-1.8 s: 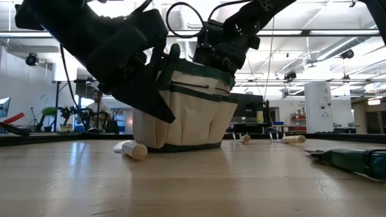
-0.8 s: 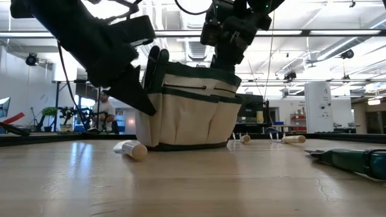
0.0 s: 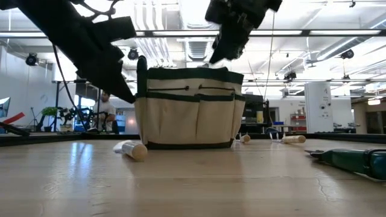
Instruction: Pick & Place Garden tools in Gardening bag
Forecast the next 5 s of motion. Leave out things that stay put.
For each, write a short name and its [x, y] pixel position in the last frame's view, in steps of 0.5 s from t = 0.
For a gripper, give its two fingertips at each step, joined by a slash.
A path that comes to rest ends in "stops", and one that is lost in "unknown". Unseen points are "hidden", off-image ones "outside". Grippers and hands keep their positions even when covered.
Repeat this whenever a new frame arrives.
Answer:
robot's left gripper: [133, 98]/[133, 98] [120, 61]/[120, 61] [112, 46]/[112, 46] [114, 45]/[114, 45] [113, 48]/[114, 46] stops
robot's right gripper: [211, 61]/[211, 61] [232, 17]/[232, 17] [267, 35]/[267, 35] [279, 75]/[279, 75] [293, 69]/[293, 69] [288, 40]/[288, 42] [250, 10]/[248, 13] [248, 2]/[242, 15] outside outside [362, 17]/[329, 40]

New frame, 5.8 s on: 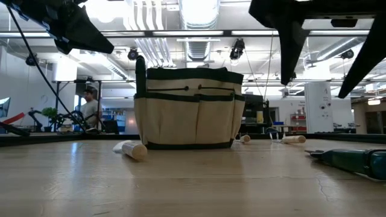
green pointed garden snips: [353, 162] [357, 163] [354, 156] [322, 116] [290, 76] [260, 7] [269, 12] [274, 27] [267, 31] [257, 39] [249, 36]
robot's right gripper: [337, 98]/[285, 86] [337, 134]/[283, 119] outside/[332, 161] [367, 176]/[339, 168] [277, 102]/[275, 102] outside outside [270, 20]/[270, 20] [263, 21]/[263, 21] [253, 29]/[253, 30] [248, 34]/[248, 34]

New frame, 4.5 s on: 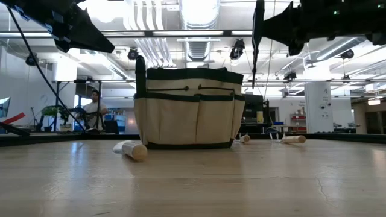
green pointed garden snips: [257, 39] [249, 36] [243, 36] [238, 37] [245, 43] [243, 48] [236, 52] [232, 56] [234, 60] [231, 65] [230, 71]
robot's right gripper: [253, 29]/[253, 30] [248, 34]/[248, 34] [224, 31]/[224, 31] [234, 27]/[234, 28] [246, 33]/[246, 33] [238, 36]/[238, 37] [234, 36]/[234, 36] [223, 49]/[223, 50] [230, 45]/[230, 46] [227, 53]/[227, 54] [226, 59]/[226, 59]

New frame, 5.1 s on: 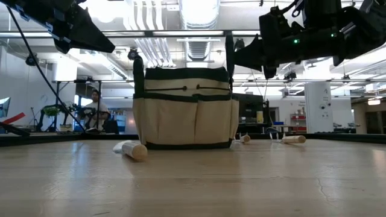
dark green pruning shears: [140, 90] [140, 90] [140, 90] [138, 90] [137, 90] [136, 90] [134, 90] [132, 90] stops
green pointed garden snips: [230, 72] [232, 73] [233, 74] [230, 82] [230, 86] [231, 92] [229, 92] [227, 92] [226, 92] [228, 92] [229, 92]
robot's right gripper: [226, 60]/[227, 60] [233, 55]/[233, 55] [230, 62]/[230, 62] [228, 72]/[228, 73] [228, 78]/[228, 78] [228, 84]/[229, 84] [221, 82]/[221, 83] [220, 82]/[221, 83] [219, 81]/[222, 84] [227, 77]/[231, 81] [237, 76]/[239, 80]

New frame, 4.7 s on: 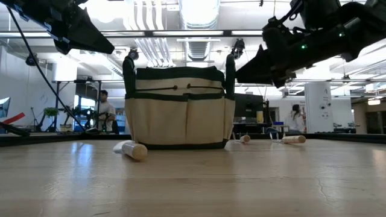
wooden-handled hand rake: [287, 138] [287, 138] [287, 138] [287, 138] [287, 138] [287, 138] [288, 138] [290, 139] [294, 134] [292, 113] [286, 73]
robot's right gripper: [233, 77]/[236, 81] [239, 81]/[241, 84] [253, 75]/[255, 79] [265, 91]/[268, 95] [280, 107]/[285, 109] [279, 122]/[286, 123] [281, 137]/[288, 137] [284, 147]/[289, 147] [290, 141]/[292, 141] [281, 115]/[283, 115] [276, 72]/[277, 73]

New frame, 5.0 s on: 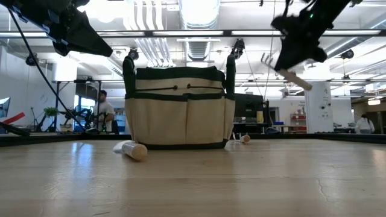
wooden-handled hand rake: [286, 73] [267, 32] [249, 12] [234, 23] [219, 35] [207, 44] [203, 50] [202, 57] [202, 64] [202, 71] [203, 78]
robot's right gripper: [276, 72]/[277, 73] [261, 29]/[262, 31] outside outside [209, 14]/[212, 16] [203, 34]/[205, 35] [198, 41]/[200, 42] [197, 44]/[200, 44] [196, 55]/[199, 55] [197, 65]/[200, 66] [198, 73]/[201, 73]

